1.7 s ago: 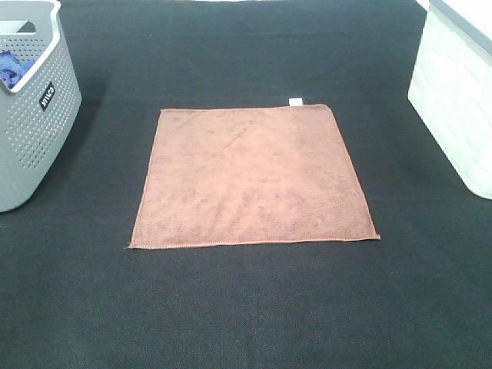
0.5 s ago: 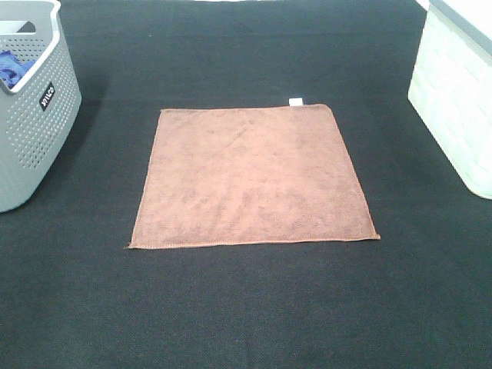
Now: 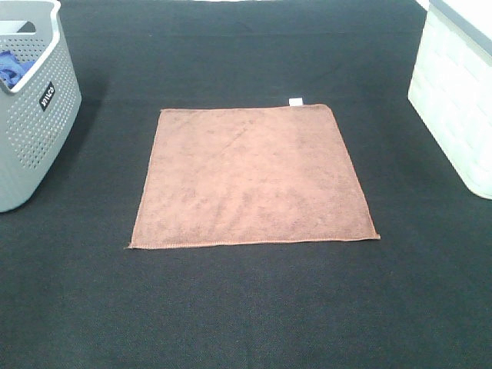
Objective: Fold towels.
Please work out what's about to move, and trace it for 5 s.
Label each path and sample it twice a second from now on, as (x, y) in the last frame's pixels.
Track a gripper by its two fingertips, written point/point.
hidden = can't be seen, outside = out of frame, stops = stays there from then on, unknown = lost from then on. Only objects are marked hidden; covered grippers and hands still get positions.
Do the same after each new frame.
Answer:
left gripper: outside outside outside outside outside outside outside (81, 222)/(49, 245) (111, 216)/(81, 239) (127, 215)/(98, 236) (154, 213)/(125, 233)
right gripper: outside outside outside outside outside outside outside (395, 207)/(448, 218) (370, 199)/(415, 218) (358, 199)/(397, 221) (349, 198)/(385, 220)

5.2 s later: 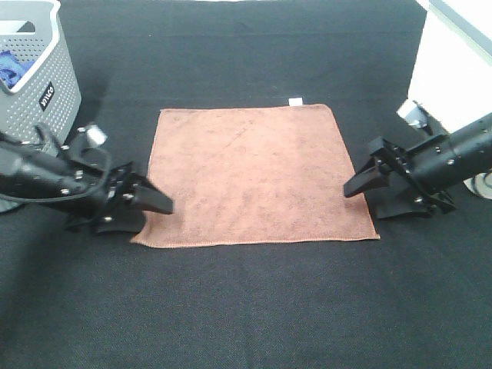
orange-brown towel: (251, 178) (255, 178) (259, 185) (257, 178) (255, 171) (255, 160) (255, 152) (254, 158) (253, 157) (250, 156) (246, 154)
left gripper: (172, 211)/(141, 231) (173, 224)/(170, 228) (164, 233)/(161, 237) (161, 201)/(158, 204) (158, 168)/(155, 172) (164, 144)/(161, 148) (170, 125)/(166, 129) (175, 134)/(159, 142) (178, 123)/(144, 137) (169, 128)/(147, 138) (160, 133)/(151, 140)
right gripper: (344, 195)/(377, 218) (348, 211)/(351, 215) (363, 221)/(366, 225) (364, 182)/(367, 186) (365, 143)/(368, 147) (356, 131)/(359, 135) (347, 122)/(351, 126) (345, 127)/(360, 134) (344, 126)/(378, 140) (347, 129)/(381, 142) (349, 132)/(385, 144)

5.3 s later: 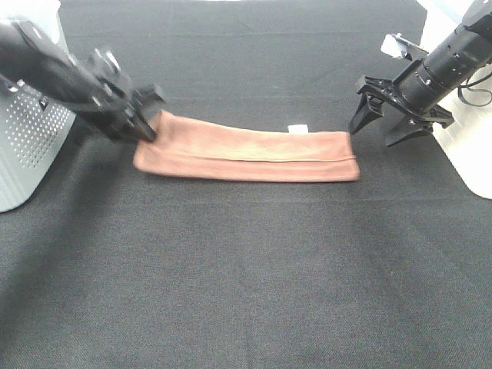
orange-brown towel: (244, 153) (230, 150) (253, 153) (271, 155) (272, 156) stops
left gripper: (155, 136)/(152, 141) (162, 121)/(159, 124) (240, 120)/(236, 124) (295, 115)/(287, 120) (259, 88)/(237, 103) (225, 65)/(189, 88) (219, 73)/(184, 96) (219, 74)/(182, 96) (202, 54)/(164, 72) (182, 28)/(141, 40) outside
right gripper: (351, 133)/(387, 145) (351, 134)/(387, 146) (351, 136)/(386, 148) (343, 133)/(377, 147) (303, 113)/(334, 131) (265, 97)/(292, 119) (268, 128)/(291, 151) (301, 124)/(326, 145) (325, 95)/(358, 113) (360, 56)/(404, 64) (380, 42)/(435, 38)

